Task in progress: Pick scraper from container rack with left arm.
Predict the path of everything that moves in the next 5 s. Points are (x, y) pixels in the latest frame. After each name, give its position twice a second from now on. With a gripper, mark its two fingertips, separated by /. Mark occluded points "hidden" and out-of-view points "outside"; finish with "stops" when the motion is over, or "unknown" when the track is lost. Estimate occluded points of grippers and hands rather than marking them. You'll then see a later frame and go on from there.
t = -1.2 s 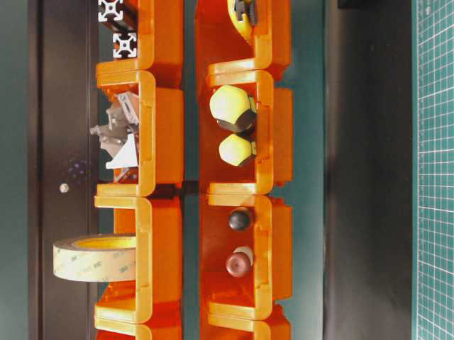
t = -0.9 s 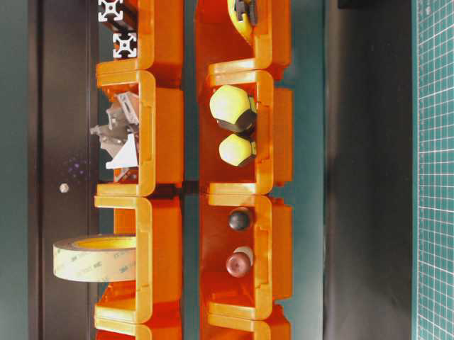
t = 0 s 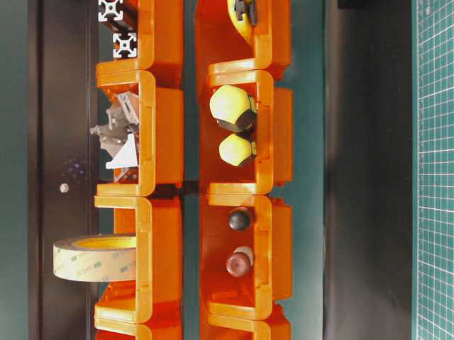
scraper with wooden handle: hidden hidden hidden hidden hidden hidden hidden hidden hidden (154, 295) (237, 214)

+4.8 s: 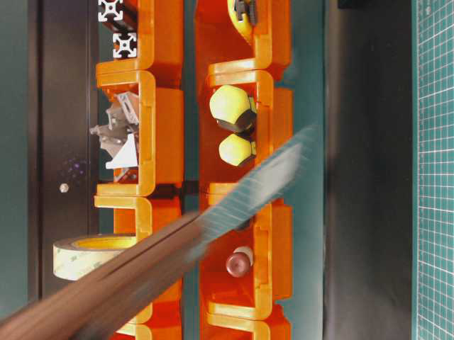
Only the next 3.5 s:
scraper with wooden handle: (147, 259) (310, 177) (327, 171) (359, 152) (368, 162) (400, 153) (426, 147) hidden
black two-finger gripper: outside (223, 202)/(269, 206) (243, 195)/(287, 198) (258, 162)/(307, 184) (237, 171)/(321, 202) (251, 234)/(314, 244) (262, 283)/(309, 277) outside

